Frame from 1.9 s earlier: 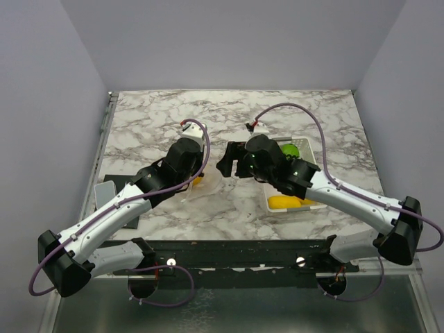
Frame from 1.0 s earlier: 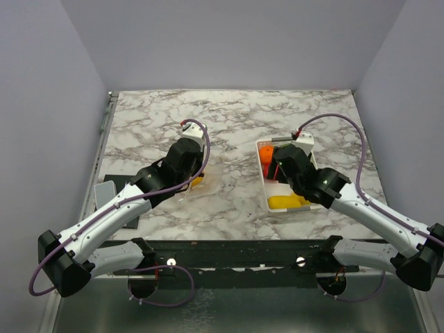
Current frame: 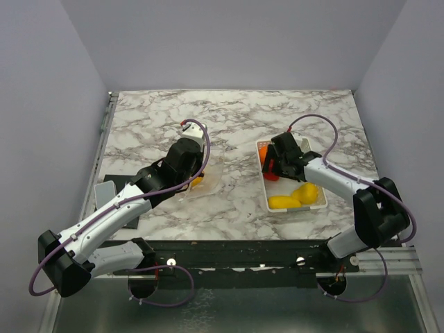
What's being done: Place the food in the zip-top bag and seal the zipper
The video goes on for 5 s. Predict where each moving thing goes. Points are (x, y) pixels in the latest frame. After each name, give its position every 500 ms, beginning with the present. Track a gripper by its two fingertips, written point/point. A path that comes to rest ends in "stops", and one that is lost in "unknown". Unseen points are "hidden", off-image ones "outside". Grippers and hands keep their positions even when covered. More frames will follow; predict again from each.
red tomato: (271, 173) (272, 173) (276, 160) (270, 154) (243, 160) (220, 168) (212, 171) (206, 177) (204, 181) stops
robot's right gripper: (266, 169)/(285, 174) (270, 171)/(280, 173) (275, 162)/(286, 165) (270, 151)/(281, 153) (238, 163)/(249, 160) (217, 170)/(227, 166) (208, 175)/(218, 171) (205, 172)/(224, 165) (216, 167)/(233, 165) (220, 179)/(230, 181) (215, 184)/(221, 185)

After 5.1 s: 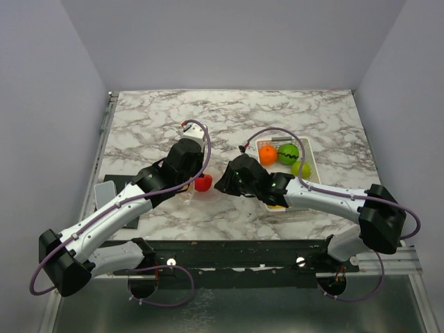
clear zip-top bag: (203, 180) (204, 180) (216, 158) (226, 171) (227, 168) (218, 168) (210, 168) (208, 171) (206, 174) (204, 175) (203, 176)
red tomato: (203, 182) (205, 179) (213, 172) (221, 190) (222, 186) (208, 182) (194, 180) (189, 186) (184, 190) stops
red apple: hidden hidden (214, 162) (230, 175) (229, 170) (215, 166) (201, 165) (194, 173) (189, 180) hidden hidden
small orange-yellow fruit: (189, 182) (194, 184) (222, 164) (236, 178) (236, 175) (224, 171) (210, 170) (208, 174) (206, 178) (203, 179) (202, 180)
robot's left gripper: (200, 159)/(200, 159) (200, 159)/(200, 159) (201, 142)/(201, 142) (205, 180)/(205, 180) (210, 153)/(210, 153) (210, 159)/(210, 159) (203, 150)/(203, 150) (206, 156)/(206, 156) (204, 158)/(204, 158) (202, 158)/(202, 158) (201, 158)/(201, 158)
robot's right gripper: (216, 186)/(219, 186) (220, 179)/(220, 179) (234, 154)/(234, 154) (241, 178)/(241, 178) (245, 155)/(245, 155) (244, 160)/(244, 160) (233, 156)/(233, 156) (231, 166)/(234, 166) (248, 157)/(263, 157) (272, 167)/(294, 170) (287, 181)/(311, 188)

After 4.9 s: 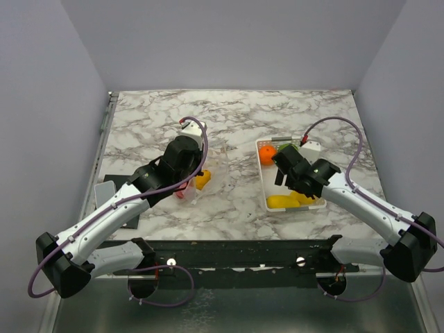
yellow pear: (305, 194) (304, 193) (302, 191) (298, 179) (278, 162) (245, 157) (220, 165) (212, 172) (210, 176) stops
robot's right gripper: (284, 179)/(308, 185) (296, 187)/(318, 195) (302, 187)/(310, 190) (302, 174)/(309, 177) (285, 157)/(293, 158) (250, 150)/(257, 149) (218, 160)/(225, 156) (210, 164)/(227, 154) (227, 155)/(247, 149) (263, 169)/(284, 168) (287, 167)/(309, 171)

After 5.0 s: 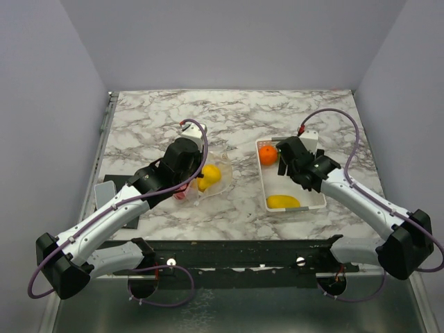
green pear: hidden (300, 170) (300, 170) (296, 169) (285, 161) (271, 151) (234, 159) (218, 168) (216, 178) (210, 180) (203, 184)
robot's right gripper: (287, 167)/(309, 171) (287, 166)/(310, 168) (286, 165)/(309, 166) (290, 165)/(304, 166) (290, 159)/(304, 161) (269, 149)/(283, 148) (234, 159)/(245, 153) (217, 169)/(227, 163) (217, 179)/(228, 173) (207, 176)/(219, 172) (197, 177)/(215, 171)

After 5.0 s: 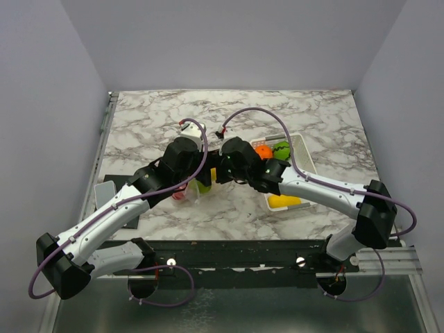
robot's right gripper: (197, 177)/(215, 171) (214, 171)/(235, 167) (252, 177)/(273, 176) (273, 183)/(295, 184) (275, 191)/(298, 192) (271, 196)/(294, 195) (277, 189)/(300, 191) (276, 182)/(299, 184) (275, 180)/(299, 183) (279, 185)/(300, 196) (281, 190)/(300, 204)

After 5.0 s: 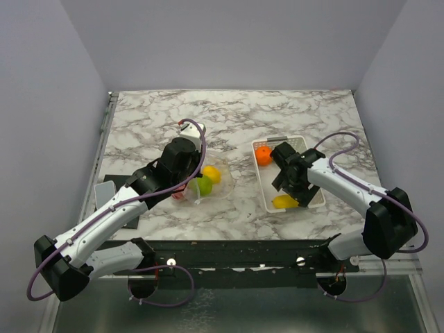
long yellow mango: (289, 201) (284, 202) (280, 199) (279, 185) (275, 161) (243, 166) (224, 173) (217, 169) (219, 170) (219, 182) (219, 182)
robot's right gripper: (281, 190)/(300, 204) (279, 192)/(295, 205) (282, 194)/(288, 199) (285, 176)/(294, 183) (274, 154)/(283, 158) (238, 161)/(247, 160) (217, 171)/(225, 169) (210, 163)/(219, 161) (207, 160)/(227, 157) (222, 164)/(240, 163) (232, 181)/(243, 182)

